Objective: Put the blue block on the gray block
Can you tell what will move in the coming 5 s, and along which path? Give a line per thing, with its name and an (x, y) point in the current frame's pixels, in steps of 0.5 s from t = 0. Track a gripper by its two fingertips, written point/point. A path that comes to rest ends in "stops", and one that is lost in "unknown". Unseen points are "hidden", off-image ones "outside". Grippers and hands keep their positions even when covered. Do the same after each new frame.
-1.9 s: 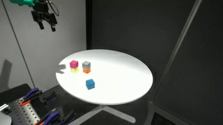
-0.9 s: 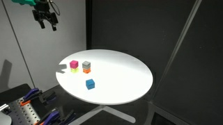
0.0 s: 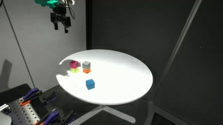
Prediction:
gripper: (66, 33)/(57, 30) (76, 35)/(70, 32) (84, 38)/(79, 34) (88, 48)/(84, 43) (89, 56)/(86, 51) (90, 60)/(87, 55) (90, 60)/(87, 55) (91, 61)/(88, 56) (95, 69)/(92, 64) (96, 77)/(93, 71) (95, 80)/(92, 74)

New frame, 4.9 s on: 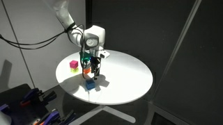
blue block: (90, 84) (90, 84) (90, 84) (90, 84) (91, 85) (91, 85) (91, 81) (91, 72) (91, 66) (93, 63) (94, 61)
gripper: (95, 80)/(92, 73) (95, 82)/(91, 75) (94, 84)/(90, 78) (94, 85)/(90, 79) (93, 86)/(90, 82) (93, 87)/(91, 83) (94, 82)/(91, 79) (94, 73)/(91, 70) (94, 66)/(91, 64) (95, 63)/(92, 61) (97, 61)/(94, 59)

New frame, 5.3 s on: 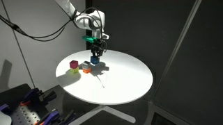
blue block: (95, 60) (93, 60) (92, 60) (90, 60) (88, 59) stops
gripper: (98, 60)/(94, 58) (96, 60)/(92, 59) (95, 60)/(91, 59) (93, 59)/(89, 58) (92, 59)/(87, 58) (91, 58)/(86, 57) (91, 58)/(86, 57) (91, 58)/(86, 57) (91, 58)/(86, 56) stops

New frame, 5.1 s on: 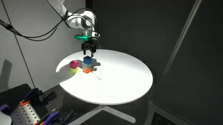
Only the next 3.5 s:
gripper: (92, 57)/(85, 55) (93, 52)/(86, 50) (91, 47)/(84, 45) (88, 44)/(81, 42) (87, 39)/(81, 36) (84, 34)/(77, 31) (80, 31)/(73, 29) (80, 32)/(73, 29)

